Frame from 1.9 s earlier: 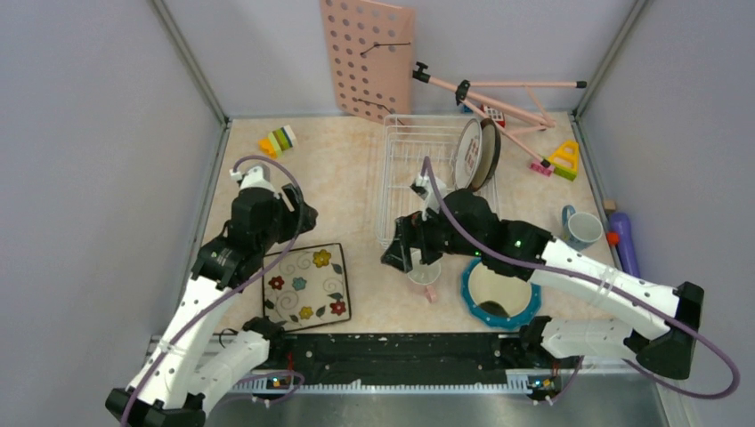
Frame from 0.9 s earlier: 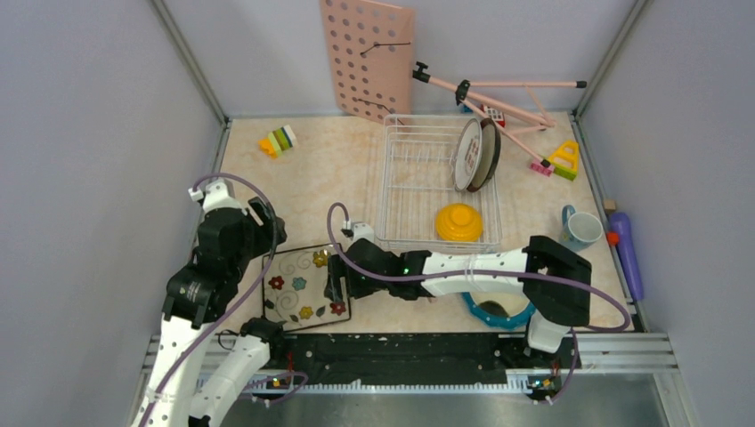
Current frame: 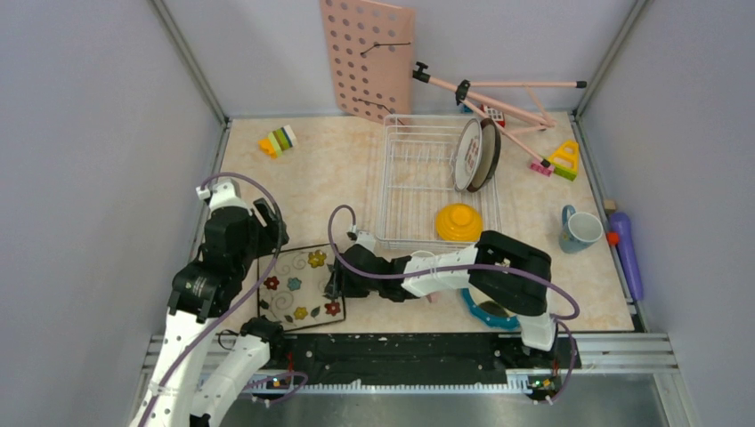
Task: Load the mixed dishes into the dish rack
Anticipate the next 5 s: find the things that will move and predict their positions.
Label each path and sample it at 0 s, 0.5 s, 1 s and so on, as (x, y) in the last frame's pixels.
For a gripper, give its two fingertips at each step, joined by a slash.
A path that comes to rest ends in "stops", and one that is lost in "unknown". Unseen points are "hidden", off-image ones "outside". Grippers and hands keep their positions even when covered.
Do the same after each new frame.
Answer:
square floral plate: (301, 287) (295, 284) (302, 272) (332, 248) (348, 241) (357, 243) (363, 246) (363, 246) (356, 243) (351, 244) (348, 245)
robot's left gripper: (256, 235)/(283, 224) (257, 235)/(284, 224) (264, 235)/(290, 226) (286, 251)/(304, 240) (316, 261)/(325, 255) (332, 261)/(333, 260) (334, 258)/(334, 258) (334, 258)/(334, 258) (332, 257)/(332, 257) (330, 249)/(330, 249) (327, 253)/(327, 252)
robot's right gripper: (327, 289)/(340, 289) (328, 280)/(330, 280) (339, 253)/(340, 253) (358, 227)/(359, 226) (372, 223)/(373, 223) (375, 226)/(381, 224) (376, 223)/(391, 219) (372, 230)/(382, 228) (359, 226)/(366, 224) (358, 228)/(364, 226) (356, 226)/(357, 225)

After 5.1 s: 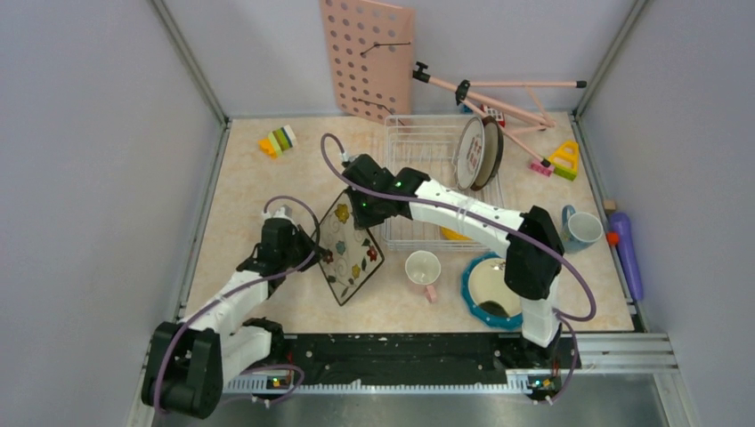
square floral plate: (348, 245) (341, 207) (406, 158) (462, 141) (464, 150) (472, 153) (470, 154) (465, 156) stops
robot's left gripper: (327, 252)/(327, 252) (301, 230)/(302, 230) (280, 226)/(282, 225) (310, 226)/(328, 217) (343, 226)/(361, 218) (355, 216)/(372, 208) (364, 215)/(379, 208) (370, 213)/(381, 208) (370, 212)/(382, 207) (375, 209)/(389, 203) (380, 212)/(389, 209)
robot's right gripper: (356, 226)/(358, 225) (347, 195)/(349, 194) (398, 146)/(400, 146) (481, 118)/(483, 118) (475, 125)/(477, 124) (491, 121)/(492, 121) (481, 125)/(482, 125) (478, 128)/(483, 128) (468, 113)/(494, 113) (480, 151)/(506, 154) (491, 204)/(516, 209)

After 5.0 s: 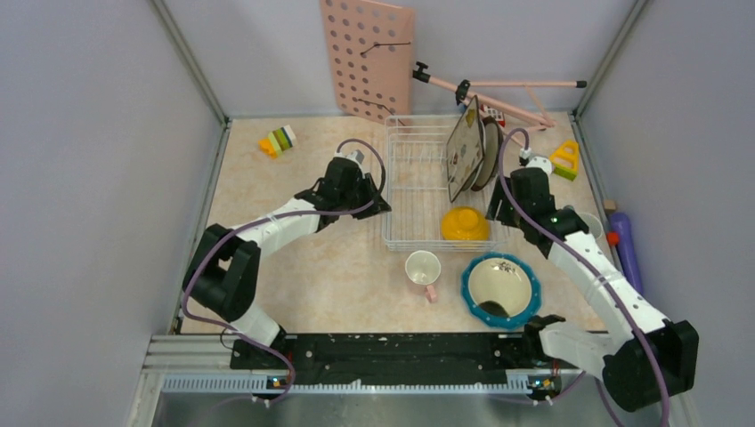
square floral plate: (465, 151) (458, 151) (439, 153) stops
white wire dish rack: (445, 183) (434, 184) (417, 187) stops
yellow bowl: (466, 225) (454, 227) (438, 231) stops
round white patterned plate: (473, 155) (465, 156) (445, 159) stops
round dark brown plate: (487, 153) (479, 156) (461, 159) stops
pink mug: (423, 271) (423, 271) (423, 271) (423, 271) (423, 271) (423, 271) (423, 271) (421, 274) (407, 287) (394, 264) (413, 219)
robot's left gripper: (383, 210)/(388, 208) (373, 208)/(373, 208) (355, 213)/(357, 212) (330, 212)/(358, 202) (314, 229)/(342, 224) (298, 237)/(327, 230) (297, 235)/(325, 228) (298, 234)/(326, 227) (306, 240)/(333, 234) (318, 229)/(342, 227) (327, 209)/(347, 207)
robot's right gripper: (492, 207)/(516, 212) (479, 214)/(490, 217) (448, 210)/(472, 214) (472, 205)/(504, 210) (472, 245)/(505, 252) (433, 285)/(467, 283) (423, 278)/(454, 277) (427, 273)/(438, 273) (421, 286)/(422, 286) (411, 255)/(412, 255) (432, 214)/(433, 214)

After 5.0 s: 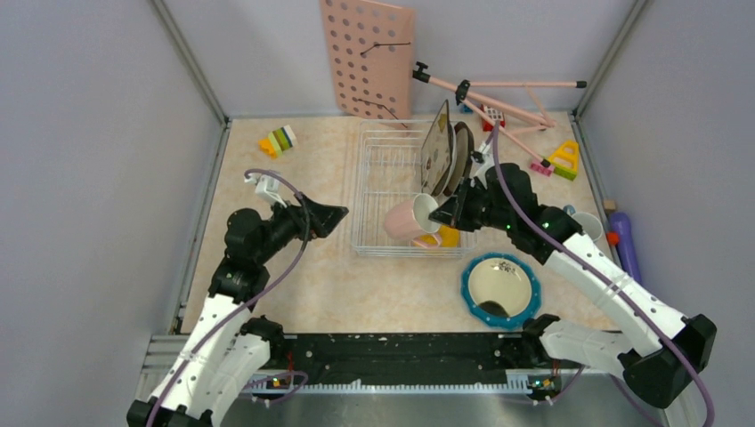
pink mug: (413, 219) (405, 211) (390, 200) (385, 197) (386, 201) (388, 206) (383, 217) (386, 216) (393, 222) (391, 226) (386, 229)
robot's left gripper: (326, 210)/(346, 208) (351, 197)/(365, 205) (367, 194)/(368, 207) (378, 202)/(376, 214) (384, 203)/(382, 213) (380, 209)/(384, 216) (368, 220)/(381, 225) (367, 216)/(388, 222) (374, 222)/(397, 232) (383, 217)/(403, 237) (374, 216)/(390, 239)
robot's right gripper: (432, 215)/(433, 215) (422, 205)/(423, 205) (410, 198)/(410, 198) (405, 195)/(406, 195) (405, 198)/(405, 198) (409, 201)/(413, 204) (420, 203)/(441, 210) (439, 207)/(467, 214) (447, 207)/(478, 211) stops

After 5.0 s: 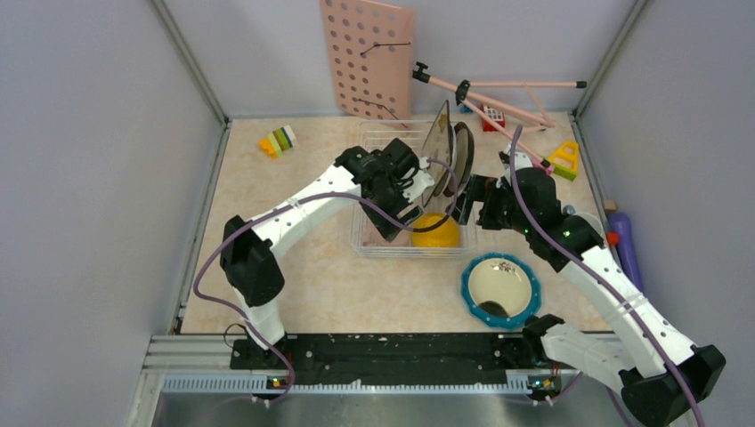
small cream plate with dark patch: (500, 288) (500, 288) (500, 288) (500, 288) (500, 288) (500, 288) (501, 286) (497, 280) (492, 273) (497, 283) (497, 283)
robot's left gripper: (373, 216)/(390, 239) (374, 220)/(391, 243) (375, 222)/(392, 244) (374, 216)/(396, 241) (374, 181)/(403, 203) (339, 189)/(373, 205) (321, 192)/(357, 204) (322, 195)/(358, 207) (325, 198)/(360, 211) (331, 201)/(365, 215) (331, 205)/(365, 219)
robot's right gripper: (449, 208)/(480, 210) (453, 206)/(485, 209) (459, 208)/(493, 213) (472, 224)/(507, 235) (485, 257)/(518, 278) (495, 284)/(524, 308) (493, 287)/(522, 313) (489, 285)/(513, 305) (510, 289)/(510, 290) (498, 272)/(526, 298) (501, 283)/(520, 301)

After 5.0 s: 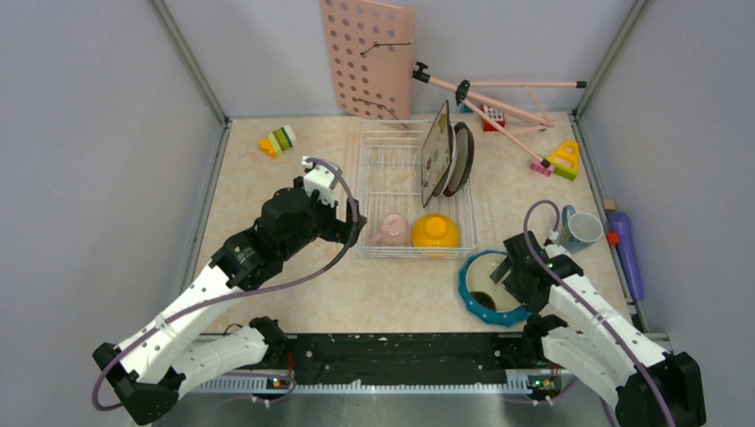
small cream plate with dark patch: (497, 283) (495, 265) (508, 243) (515, 215) (487, 200) (458, 199) (429, 176) (401, 152) (395, 145) (410, 151) (422, 156)
robot's left gripper: (331, 204)/(365, 218) (335, 207)/(368, 222) (367, 213)/(392, 232) (394, 215)/(411, 246) (429, 201)/(436, 238) (451, 209)/(452, 232) (449, 223)/(449, 224) (424, 193)/(424, 194) (400, 148)/(400, 148) (413, 147)/(413, 147) (423, 152)/(424, 152)
robot's right gripper: (498, 281)/(523, 303) (515, 291)/(516, 292) (531, 260)/(531, 261) (542, 230)/(543, 231) (521, 204)/(522, 204) (492, 210)/(492, 210) (479, 201)/(489, 213) (531, 179)/(551, 208) (535, 193)/(557, 221) (534, 198)/(557, 225) (531, 204)/(554, 231)

